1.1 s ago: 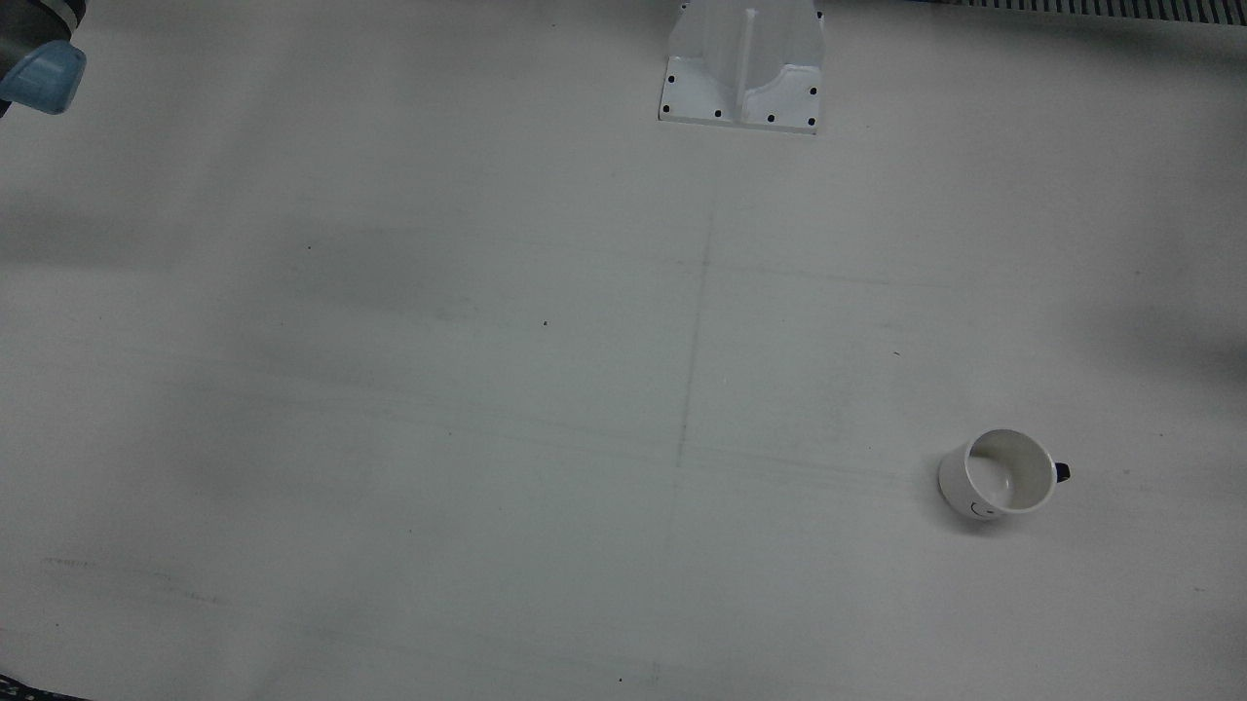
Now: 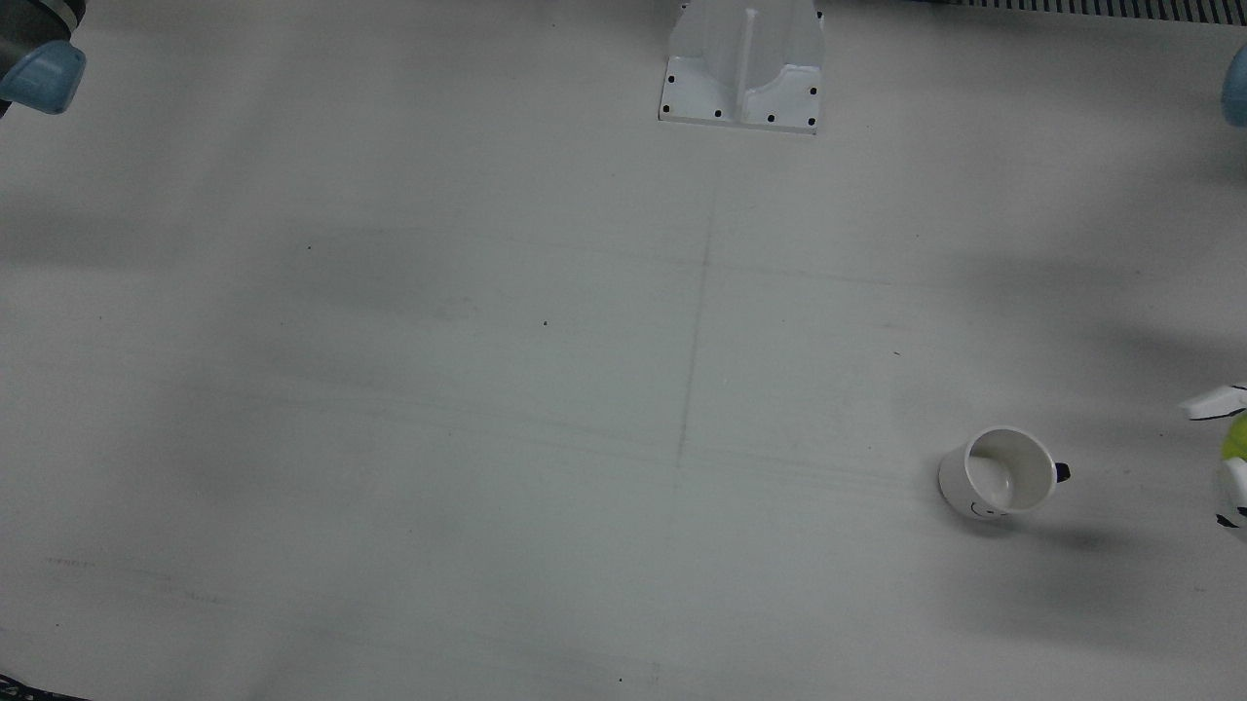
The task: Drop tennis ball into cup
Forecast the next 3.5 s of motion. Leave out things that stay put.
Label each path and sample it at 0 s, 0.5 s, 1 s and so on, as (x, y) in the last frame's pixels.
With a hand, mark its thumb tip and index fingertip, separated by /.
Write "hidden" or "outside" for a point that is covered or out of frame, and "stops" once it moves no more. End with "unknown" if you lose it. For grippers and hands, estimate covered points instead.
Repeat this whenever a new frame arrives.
yellow tennis ball: (1245, 450) (1213, 438) (1179, 426) (1123, 432) (1036, 465) (1009, 475) (1000, 478) (996, 479)
five-fingered robot hand: (1181, 409)/(1231, 461) (1138, 400)/(1183, 446) (1095, 391)/(1135, 430) (1087, 378)/(1099, 434) (1128, 360)/(1080, 466) outside outside outside

